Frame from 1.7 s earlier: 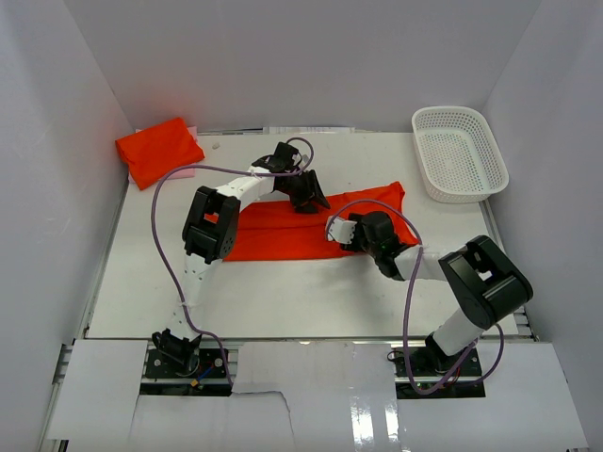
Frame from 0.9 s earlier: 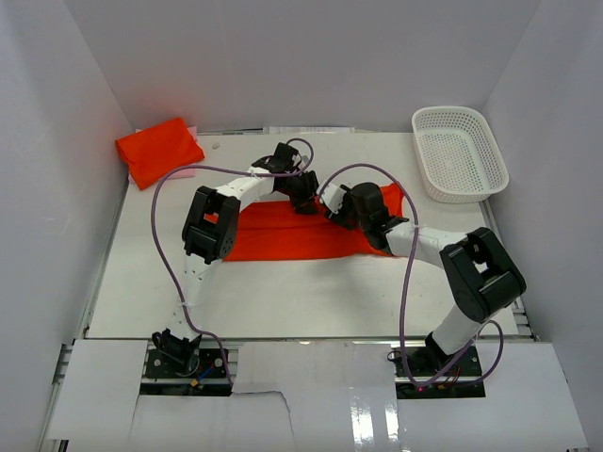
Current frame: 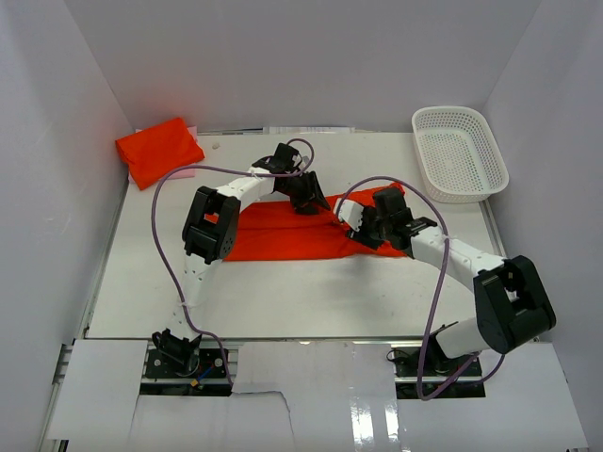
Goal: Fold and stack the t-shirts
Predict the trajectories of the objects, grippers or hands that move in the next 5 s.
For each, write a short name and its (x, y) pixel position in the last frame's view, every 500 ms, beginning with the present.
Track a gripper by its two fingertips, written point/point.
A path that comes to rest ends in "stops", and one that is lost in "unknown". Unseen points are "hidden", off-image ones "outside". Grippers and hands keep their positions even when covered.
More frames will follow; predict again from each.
robot's right gripper: (360, 237)/(365, 224) (355, 249)/(358, 238) (346, 235)/(348, 231) (348, 234)/(350, 230) (350, 230)/(351, 229) (351, 226)/(351, 226) (353, 229)/(354, 227) (354, 235)/(354, 233) (355, 237)/(358, 233) (355, 230)/(355, 230) (347, 243)/(347, 243)

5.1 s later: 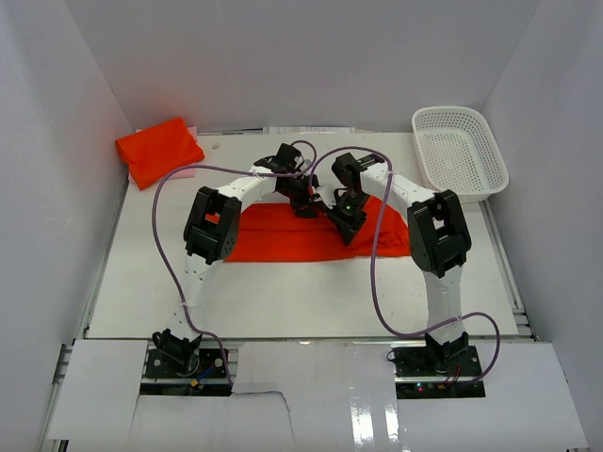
robot's left gripper: (319, 219)/(330, 214) (319, 220)/(329, 214) (319, 220)/(330, 214) (319, 220)/(330, 214) (319, 220)/(330, 214) (319, 220)/(330, 214) (319, 220)/(330, 214) (310, 205)/(323, 199) (247, 234)/(262, 229) (235, 232)/(249, 228) (221, 216)/(237, 213)
robot's right gripper: (346, 245)/(347, 245) (340, 250)/(344, 245) (371, 220)/(375, 217) (376, 230)/(376, 230) (382, 240)/(382, 240) (381, 252)/(381, 252) (382, 253)/(383, 252) (387, 234)/(394, 231) (377, 237)/(391, 231) stops

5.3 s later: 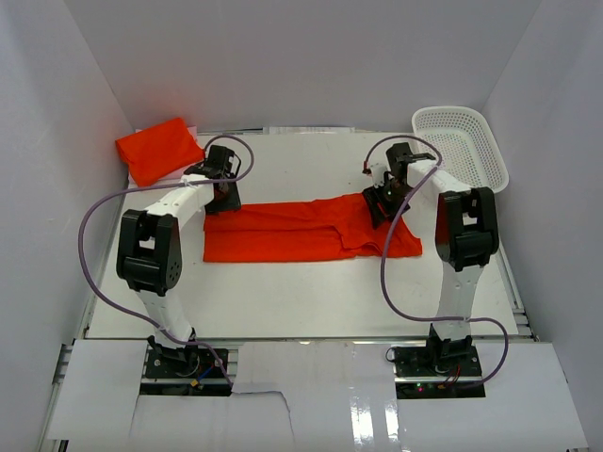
red-orange t-shirt: (316, 230) (316, 230) (317, 227) (316, 222) (311, 223) (315, 227) (324, 233) (331, 240) (331, 248) stops
robot's left gripper: (219, 213)/(234, 210) (216, 210)/(232, 207) (215, 222)/(230, 219) (213, 229)/(228, 225) (224, 250)/(239, 247) (245, 270)/(260, 267) (261, 286)/(277, 284) (279, 307)/(296, 307) (295, 331)/(313, 329) (303, 318)/(324, 316) (280, 231)/(300, 225)
robot's right gripper: (375, 227)/(389, 221) (372, 209)/(387, 202) (373, 211)/(387, 204) (370, 196)/(385, 189) (358, 186)/(377, 174) (348, 178)/(367, 164) (355, 170)/(372, 155) (351, 166)/(368, 150) (328, 171)/(345, 155) (323, 162)/(340, 146) (346, 127)/(373, 110)

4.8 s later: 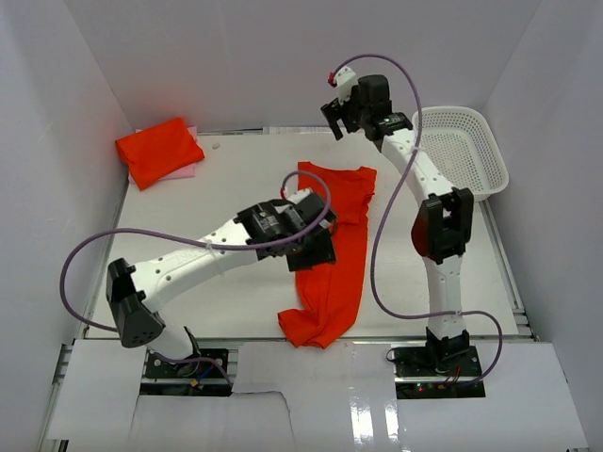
red-orange t-shirt: (330, 250) (330, 250) (330, 252) (330, 252) (330, 252) (328, 248) (320, 232) (317, 227) stops
robot's left gripper: (311, 266)/(333, 260) (288, 214)/(306, 212) (309, 184)/(325, 185) (308, 195)/(323, 198) (309, 204)/(323, 207) (305, 194)/(319, 195) (286, 179)/(300, 179) (269, 167)/(285, 166) (264, 185)/(280, 184) (267, 229)/(282, 228) (271, 227)/(285, 226)
robot's right gripper: (331, 126)/(353, 109) (376, 175)/(376, 175) (362, 196)/(362, 196) (355, 197)/(355, 197) (360, 202)/(360, 202) (357, 190)/(357, 190) (349, 174)/(349, 174) (342, 164)/(361, 157) (350, 179)/(368, 172) (351, 221)/(364, 218) (342, 235)/(353, 231)

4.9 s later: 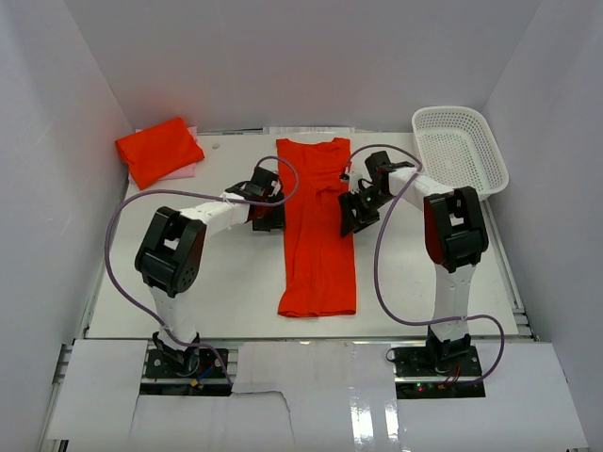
robot's left gripper: (270, 229)/(284, 228) (278, 224)/(290, 223) (282, 226)/(290, 226) (282, 226)/(287, 226) (274, 226)/(278, 226) (272, 226)/(281, 226) (292, 225)/(302, 225) (285, 231)/(294, 231) (291, 230)/(291, 230) (277, 230)/(277, 230) (275, 232)/(282, 232)
robot's right gripper: (342, 235)/(354, 231) (344, 233)/(351, 231) (348, 232)/(348, 232) (349, 232)/(349, 232) (353, 230)/(353, 230) (356, 230)/(356, 229) (355, 230)/(356, 229) (355, 229)/(356, 229) (356, 229)/(357, 229) (357, 229)/(357, 229) (359, 235)/(368, 232)

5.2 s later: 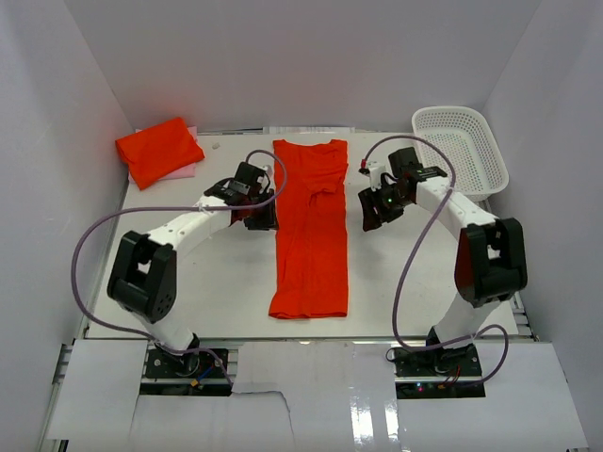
robot's left gripper: (270, 228)/(278, 227) (267, 277)/(275, 277) (268, 278)/(276, 278) (272, 271)/(281, 271) (272, 271)/(280, 271) (272, 271)/(281, 271) (277, 277)/(284, 277) (282, 278)/(282, 278) (277, 275)/(277, 275) (273, 276)/(282, 275) (267, 296)/(277, 295)
robot's right gripper: (364, 229)/(376, 223) (357, 290)/(365, 281) (348, 303)/(354, 294) (346, 307)/(352, 300) (340, 305)/(345, 300) (343, 304)/(343, 304) (344, 303)/(344, 303) (345, 301)/(345, 301) (349, 300)/(349, 300) stops

